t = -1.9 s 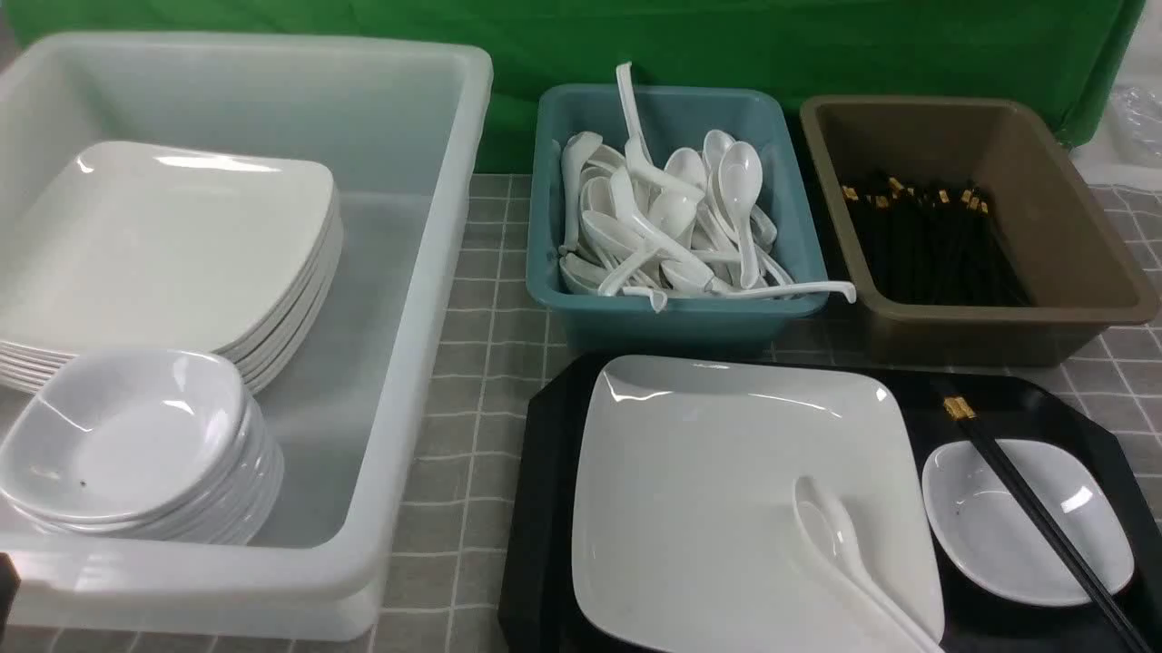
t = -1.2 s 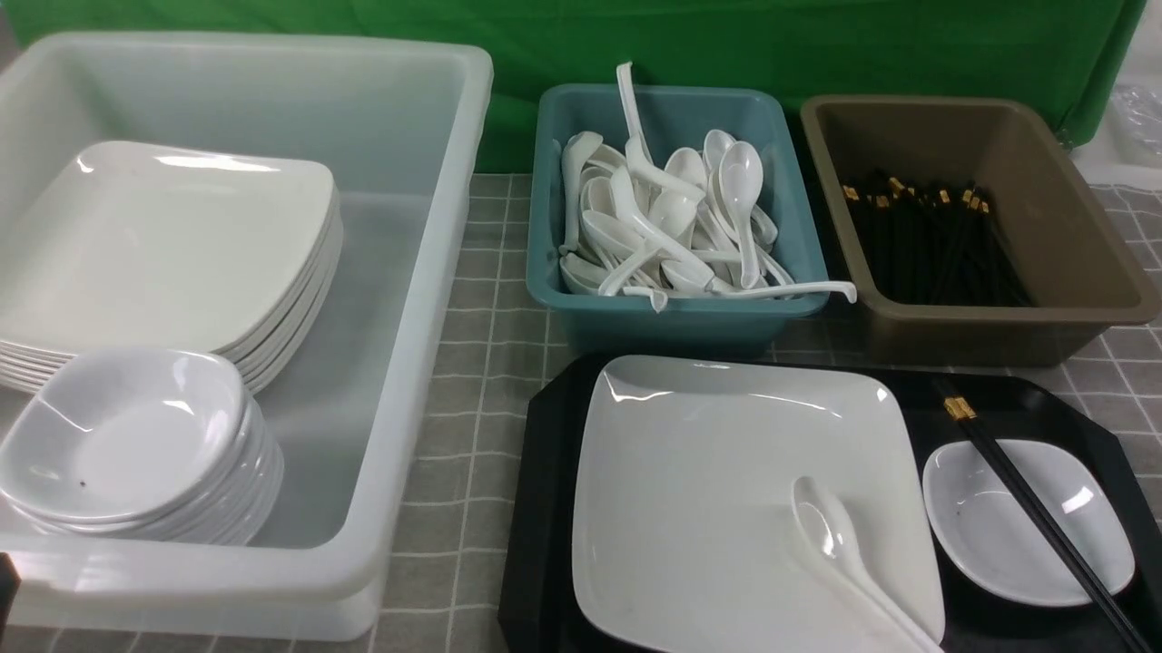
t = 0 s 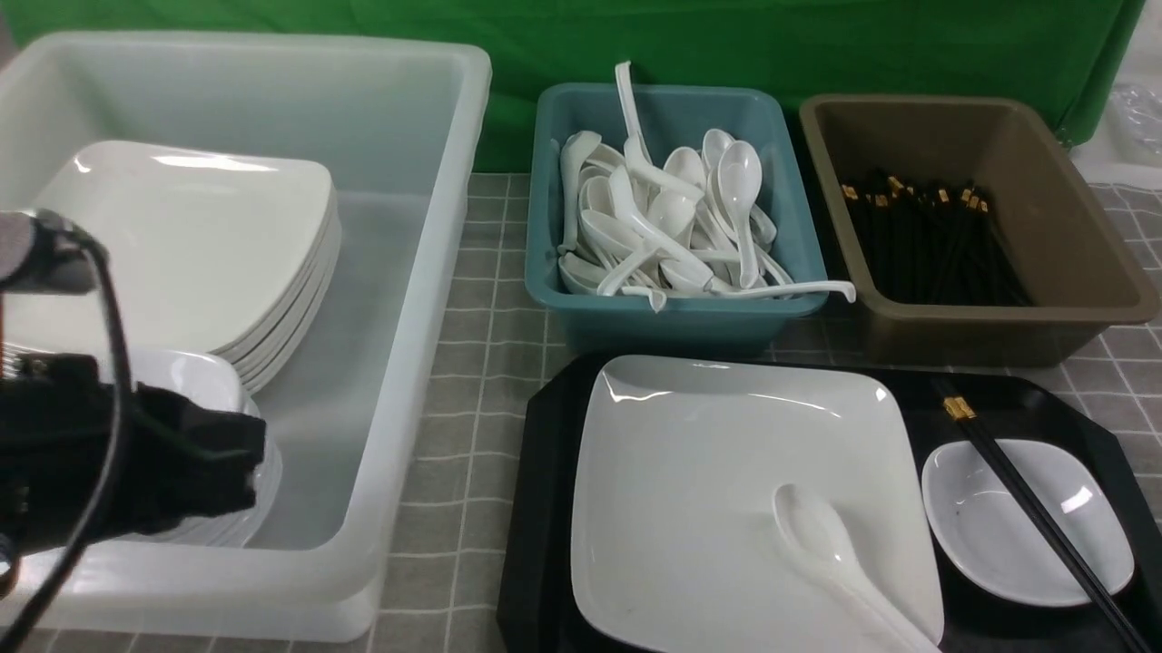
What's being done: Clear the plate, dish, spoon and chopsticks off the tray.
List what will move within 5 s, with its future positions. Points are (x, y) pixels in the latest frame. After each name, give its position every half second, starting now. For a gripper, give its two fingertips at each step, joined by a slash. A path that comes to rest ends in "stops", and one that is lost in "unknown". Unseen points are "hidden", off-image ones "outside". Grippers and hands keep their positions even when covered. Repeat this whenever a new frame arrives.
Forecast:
black chopsticks with gold bands: (1048, 524) (1048, 524) (1048, 524) (1049, 524) (1049, 524) (980, 290) (939, 203) (928, 239) stops
robot's left gripper: (243, 433)/(245, 433) (354, 430)/(356, 431) (396, 500)/(397, 502) (333, 503)/(335, 506) (322, 493)/(323, 495) (266, 259)/(268, 261) (261, 254)/(262, 256) (257, 270)/(259, 272) (270, 304)/(272, 306) stops
robot's right gripper: outside outside (1042, 519)/(1086, 498) (1006, 512)/(1056, 498) (1020, 533)/(1034, 529) (940, 278)/(954, 274) (969, 108)/(1013, 115) (1023, 319)/(1063, 301) (989, 586)/(1026, 532) (985, 594)/(1022, 543) (982, 577)/(1033, 517)

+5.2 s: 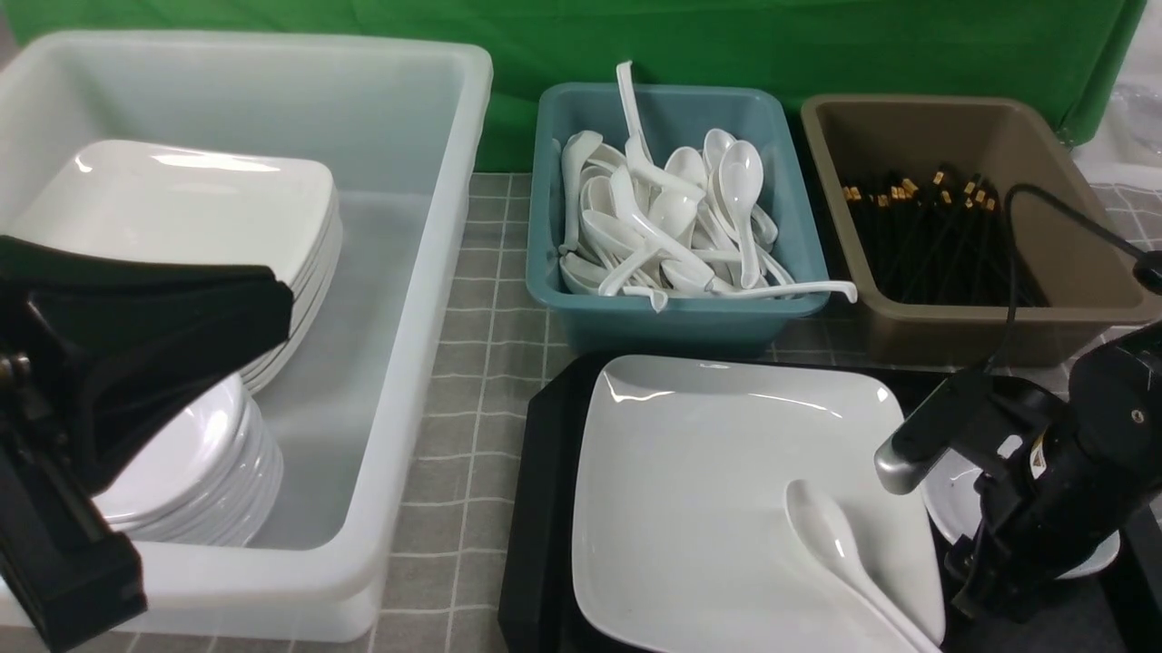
small white dish: (1020, 501) (1042, 511) (457, 225) (176, 409) (122, 431) (123, 421) (123, 421) (123, 421) (123, 421) (123, 421) hidden
white soup spoon: (852, 562) (859, 562) (859, 562) hidden (859, 562) (859, 562) (859, 562) (859, 562) (845, 467) (756, 120) (735, 192)
robot's left gripper: (270, 304)/(272, 306) (275, 339)/(277, 341) outside outside outside (76, 382)/(78, 383) (261, 350)/(262, 351) (264, 371)/(265, 373) (268, 376)/(270, 377) (270, 366)/(271, 368) (408, 453)/(409, 455)
robot's right gripper: (971, 596)/(1016, 539) (1002, 532)/(1008, 525) (494, 295)/(500, 282) (76, 452)/(78, 438) (270, 491)/(276, 375) (783, 296)/(812, 269) (865, 608)/(916, 571) (841, 599)/(889, 573) (810, 508)/(840, 492) (713, 100)/(782, 102) (915, 220)/(935, 210)

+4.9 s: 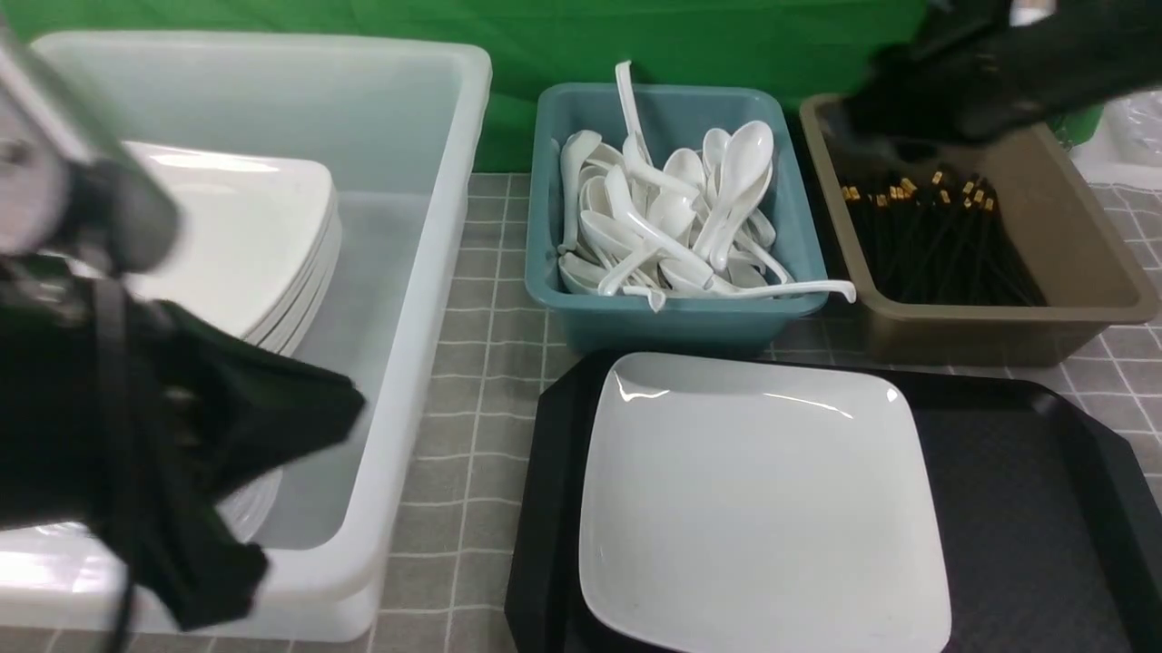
white square plate: (763, 504) (763, 504) (763, 504) (763, 504) (763, 504) (766, 510) (784, 538) (769, 365) (345, 90) (140, 153) (138, 196)
robot's left gripper: (340, 409)/(342, 410) (646, 573)/(647, 575) (650, 599)/(649, 612) (640, 555)/(616, 633) (631, 577)/(602, 643) (634, 575)/(609, 625) (676, 607)/(671, 620) (690, 546)/(689, 553) (229, 104)/(232, 110) (125, 190)/(127, 195) (179, 250)/(184, 261)
robot's right gripper: (846, 146)/(876, 136) (1157, 532)/outside outside outside outside outside outside outside outside outside outside

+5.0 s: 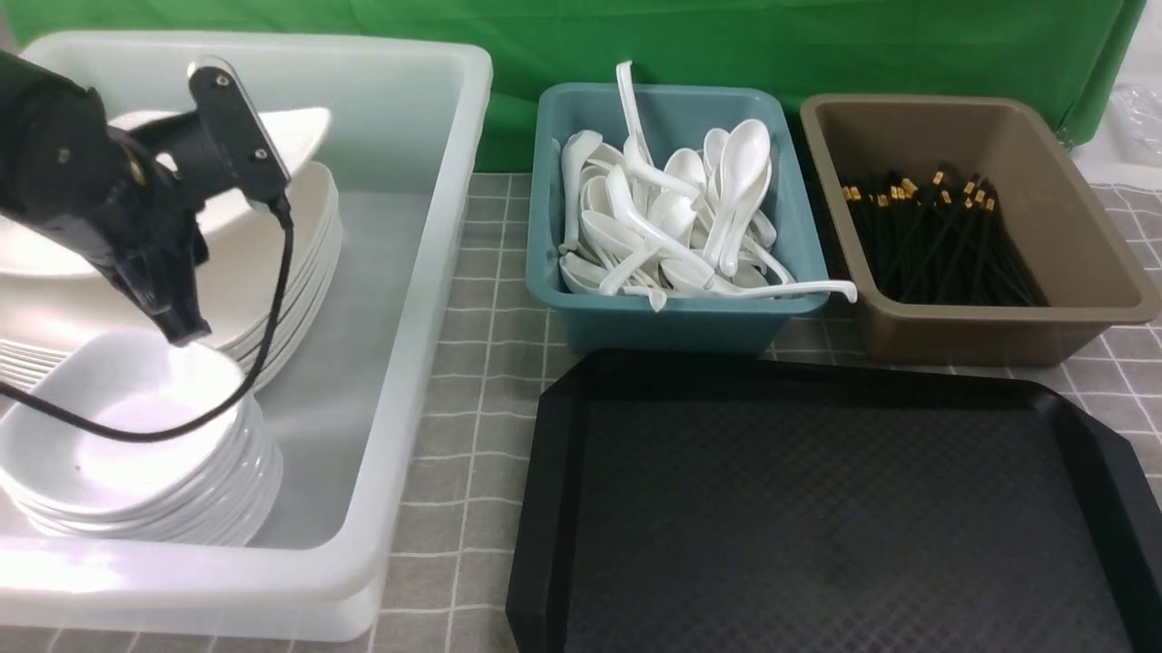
white square plate: (138, 196) (156, 243) stops
robot's left gripper: (179, 250)/(184, 261) (135, 186)/(188, 265) (49, 78)/(53, 81) (66, 414)/(68, 415) (134, 555)/(136, 556) (127, 555)/(129, 556) (125, 554)/(127, 554) (125, 554)/(127, 554) (64, 516)/(66, 517) outside outside

